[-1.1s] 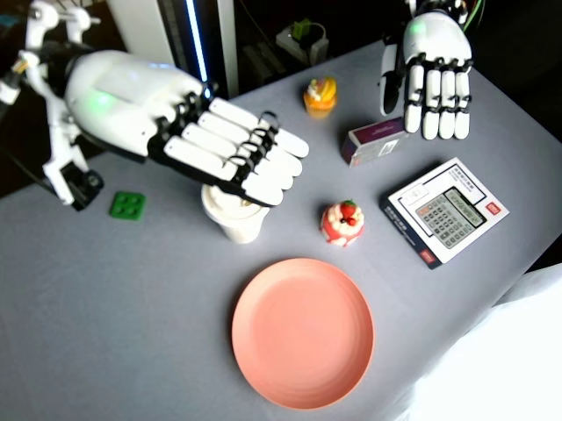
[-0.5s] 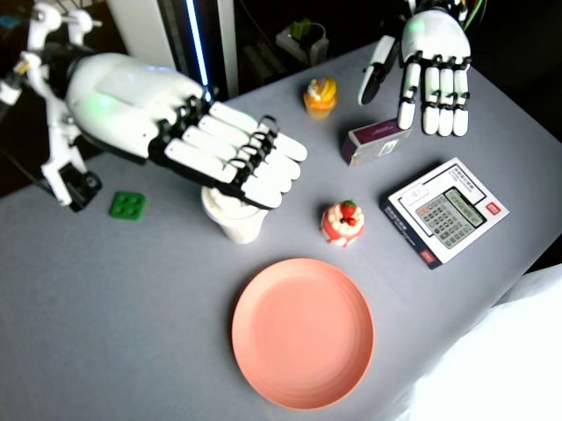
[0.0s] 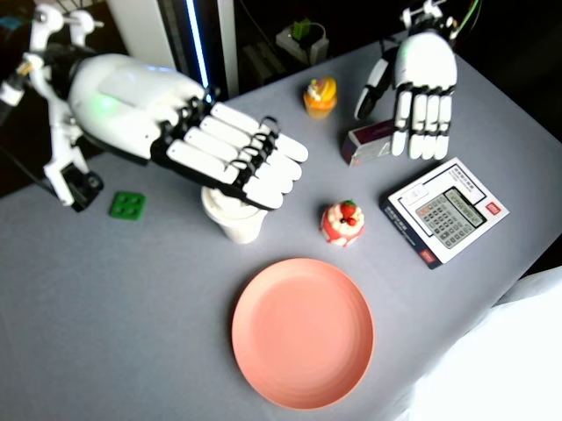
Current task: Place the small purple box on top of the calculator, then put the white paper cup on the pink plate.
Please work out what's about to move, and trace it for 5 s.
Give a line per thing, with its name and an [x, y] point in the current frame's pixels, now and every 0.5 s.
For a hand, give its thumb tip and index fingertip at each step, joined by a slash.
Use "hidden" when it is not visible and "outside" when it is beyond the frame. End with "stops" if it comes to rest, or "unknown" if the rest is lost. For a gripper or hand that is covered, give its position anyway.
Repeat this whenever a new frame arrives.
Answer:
small purple box: [376, 141] [374, 137] [382, 133] [424, 146] [450, 173] [454, 182] stops
left robot hand: [244, 152]/[304, 155] [244, 152]/[304, 155] [245, 152]/[304, 155] [247, 153]/[307, 157] [248, 155]/[308, 159] [249, 155]/[309, 158] [247, 151]/[307, 153] [245, 145]/[304, 147] [243, 158]/[294, 166] [241, 176]/[294, 195] [234, 184]/[278, 208]
right robot hand: [360, 118]/[397, 153] [363, 122]/[379, 155] [374, 122]/[387, 152] [408, 138]/[433, 164] [431, 171]/[471, 190] [434, 174]/[504, 213] [420, 156]/[505, 188] [415, 143]/[486, 168] [409, 138]/[471, 160] stops

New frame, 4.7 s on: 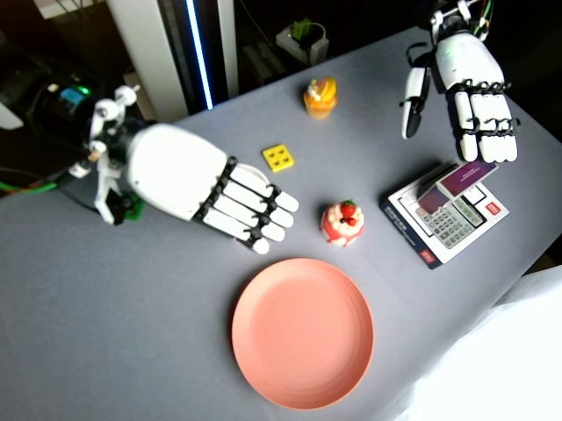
white paper cup: [237, 205] [231, 207] [246, 215] [263, 232] hidden hidden hidden hidden [278, 332] stops
left robot hand: [241, 181]/[294, 206] [230, 186]/[268, 209] [242, 191]/[285, 212] [260, 204]/[309, 228] [287, 243]/[341, 270] [295, 289]/[347, 332] [296, 296]/[354, 354] [305, 278]/[375, 350] [313, 253]/[388, 338] [302, 236]/[384, 310] [281, 193]/[363, 250]
right robot hand: [407, 137]/[470, 160] [410, 137]/[470, 160] [408, 136]/[467, 160] [406, 136]/[465, 159] [408, 135]/[467, 157] [408, 134]/[466, 154] [405, 135]/[463, 153] [404, 135]/[461, 153] [403, 135]/[460, 153] [402, 133]/[459, 151] [403, 129]/[461, 146]

